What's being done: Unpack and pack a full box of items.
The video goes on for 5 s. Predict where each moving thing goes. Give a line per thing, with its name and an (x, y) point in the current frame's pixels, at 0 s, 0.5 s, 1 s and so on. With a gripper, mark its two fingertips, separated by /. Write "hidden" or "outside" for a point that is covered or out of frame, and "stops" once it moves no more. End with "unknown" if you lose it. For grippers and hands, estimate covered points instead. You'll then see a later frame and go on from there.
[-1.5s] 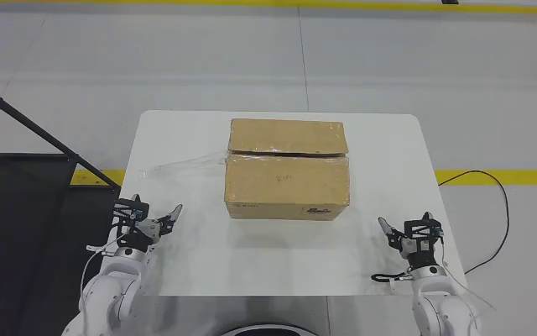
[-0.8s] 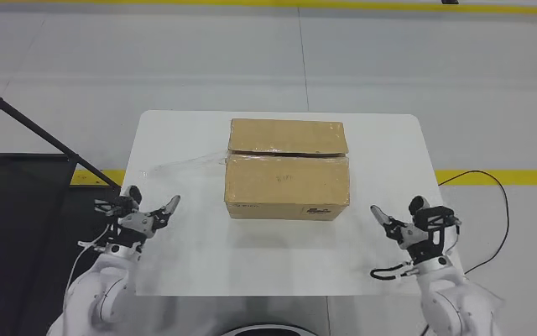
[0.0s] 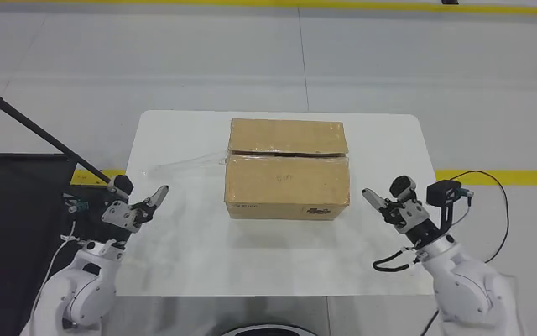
robot's left gripper: (117, 177)/(167, 188) (140, 165)/(176, 174) (146, 167)/(179, 174) (153, 167)/(187, 175) (163, 167)/(198, 182) (182, 177)/(215, 206) (195, 192)/(227, 224) (196, 192)/(227, 223) (199, 192)/(230, 224) stops
robot's right gripper: (361, 192)/(398, 178) (354, 166)/(365, 162) (346, 158)/(353, 157) (358, 160)/(347, 160) (376, 193)/(344, 179) (347, 239)/(334, 209) (342, 244)/(332, 217) (360, 205)/(335, 195) (349, 167)/(327, 181) (328, 138)/(320, 170) (338, 111)/(323, 146)

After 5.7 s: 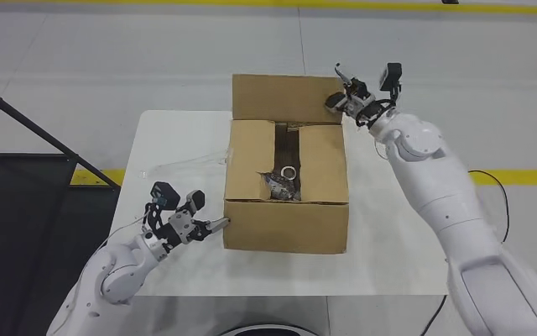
robot's left gripper: (198, 191)/(228, 220) (200, 192)/(230, 221) (199, 191)/(228, 221) (170, 179)/(197, 203) (163, 178)/(190, 199) (169, 182)/(197, 204) (187, 178)/(224, 206) (194, 169)/(238, 192) (167, 165)/(210, 178) (148, 175)/(187, 181) (149, 178)/(185, 183)
robot's right gripper: (339, 63)/(329, 99) (329, 68)/(331, 104) (331, 59)/(325, 94) (284, 106)/(291, 138) (271, 122)/(283, 153) (260, 115)/(267, 149) (246, 98)/(253, 133) (226, 100)/(236, 133) (231, 102)/(237, 129) (281, 108)/(270, 124) (317, 113)/(295, 128)

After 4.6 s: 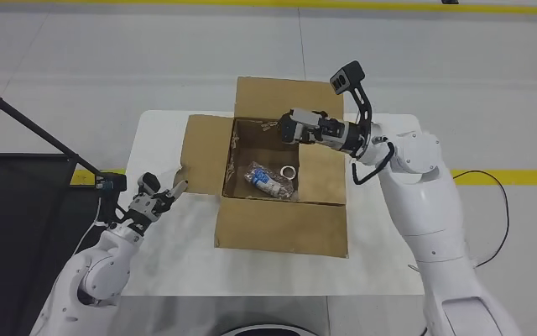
robot's left gripper: (148, 176)/(186, 182) (148, 178)/(185, 184) (136, 165)/(175, 176) (153, 143)/(195, 170) (239, 143)/(281, 169) (245, 149)/(285, 173) (282, 167)/(320, 173) (295, 170)/(331, 168) (303, 165)/(338, 161) (322, 156)/(362, 156) (352, 160)/(395, 163)
robot's right gripper: (294, 112)/(279, 126) (317, 113)/(295, 128) (323, 130)/(299, 135) (364, 163)/(330, 149) (411, 176)/(369, 157) (411, 176)/(369, 157) (411, 176)/(369, 157) (411, 176)/(369, 157) (411, 176)/(369, 156) (450, 173)/(400, 151) (502, 175)/(447, 156)

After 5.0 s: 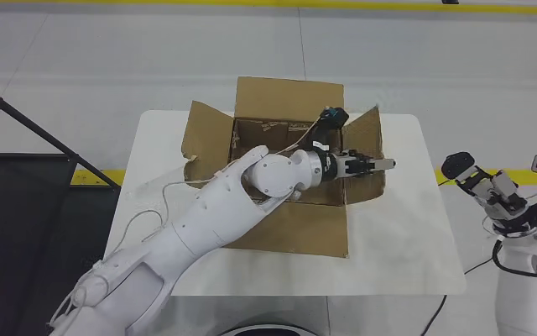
robot's left gripper: (352, 160)/(395, 163) (359, 171)/(405, 174) (365, 156)/(413, 158) (306, 126)/(344, 126) (201, 133)/(209, 131) (183, 141)/(183, 138) (170, 136)/(164, 121) (160, 138)/(149, 121) (163, 138)/(153, 121) (147, 136)/(130, 113) (148, 137)/(132, 114)
robot's right gripper: (502, 175)/(447, 156) (517, 173)/(462, 159) (519, 169)/(464, 157) (458, 157)/(431, 135) (329, 156)/(348, 127) (310, 159)/(334, 129) (256, 171)/(294, 134) (242, 185)/(274, 147) (248, 189)/(278, 155) (249, 192)/(279, 161) (256, 187)/(272, 170)

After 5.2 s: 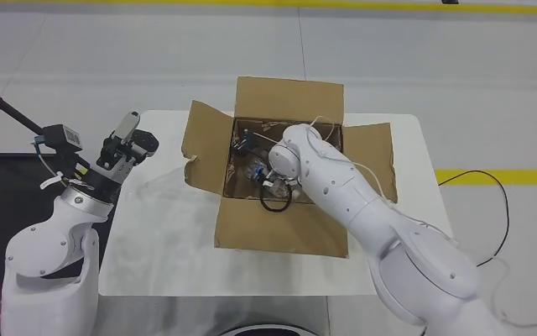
clear plastic bottle with blue label: (269, 180) (261, 171) (268, 160) (274, 148) (281, 137) (341, 107) (405, 122) (425, 146) (418, 161) (409, 171) (406, 176)
robot's left gripper: (148, 137)/(132, 114) (152, 135)/(136, 113) (158, 133)/(144, 110) stops
robot's right gripper: (255, 184)/(271, 167) (249, 178)/(265, 161) (249, 173)/(268, 154) (266, 141)/(286, 123) (267, 140)/(288, 122) (329, 105)/(352, 96) (416, 105)/(443, 109) (414, 138)/(437, 146) (411, 151)/(433, 159) (401, 162)/(422, 169) (398, 167)/(414, 173)

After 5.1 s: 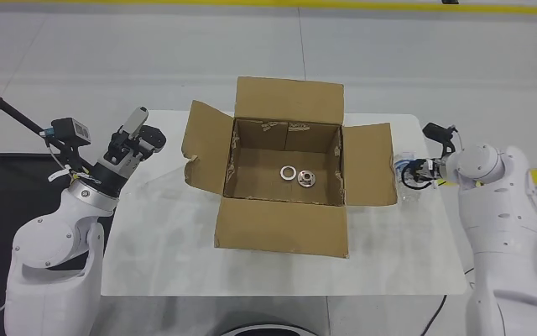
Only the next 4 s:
robot's right gripper: (401, 168)/(411, 172) (403, 146)/(439, 159) (375, 116)/(420, 111) (288, 149)/(334, 120) (279, 149)/(323, 121) (269, 170)/(309, 141) (281, 170)/(297, 158) stops

